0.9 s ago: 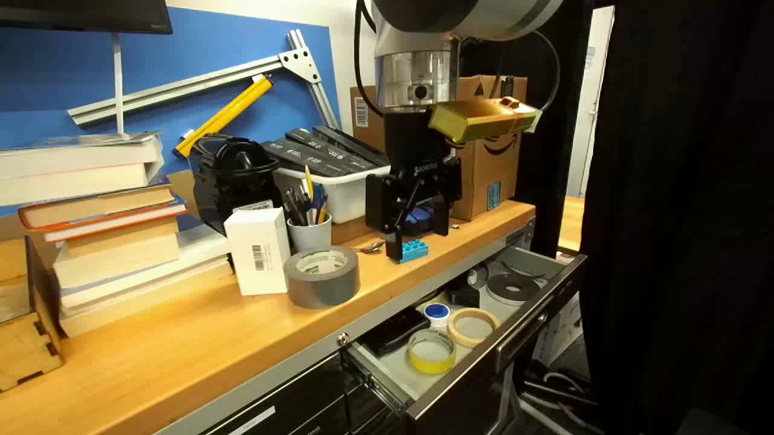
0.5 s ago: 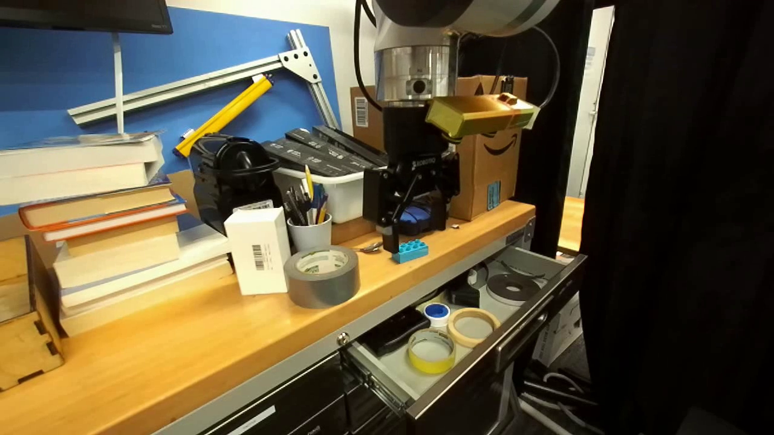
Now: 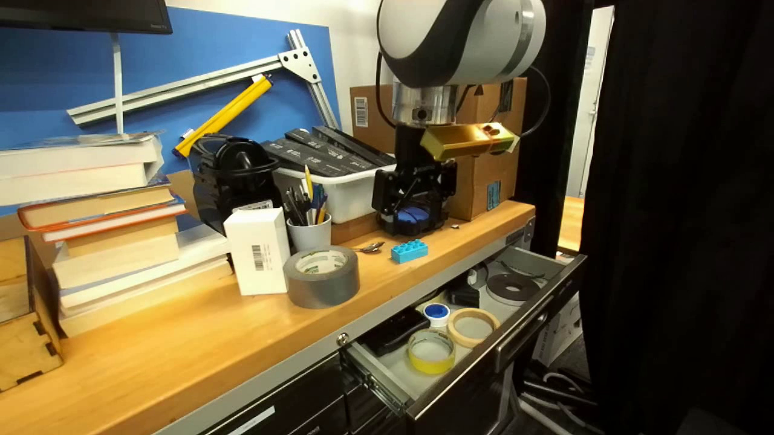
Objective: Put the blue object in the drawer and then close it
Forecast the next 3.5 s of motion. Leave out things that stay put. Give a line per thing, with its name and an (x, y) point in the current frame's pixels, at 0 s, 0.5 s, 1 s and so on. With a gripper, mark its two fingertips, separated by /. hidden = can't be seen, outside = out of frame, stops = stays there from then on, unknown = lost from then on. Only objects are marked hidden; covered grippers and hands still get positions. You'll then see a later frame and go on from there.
blue toy brick: (410, 251) (411, 251) (436, 280) (463, 310) (475, 322) (475, 319) hidden hidden
black drawer with gray interior: (467, 329) (467, 329) (467, 329) (467, 329) (467, 329) (467, 329) (453, 332) (427, 338)
gripper: (434, 221)/(394, 234) (429, 240)/(393, 252) (427, 248)/(401, 256) (473, 271)/(445, 283) (512, 307)/(475, 325) (556, 321)/(521, 340) (524, 327)/(490, 350) (462, 308)/(425, 325)

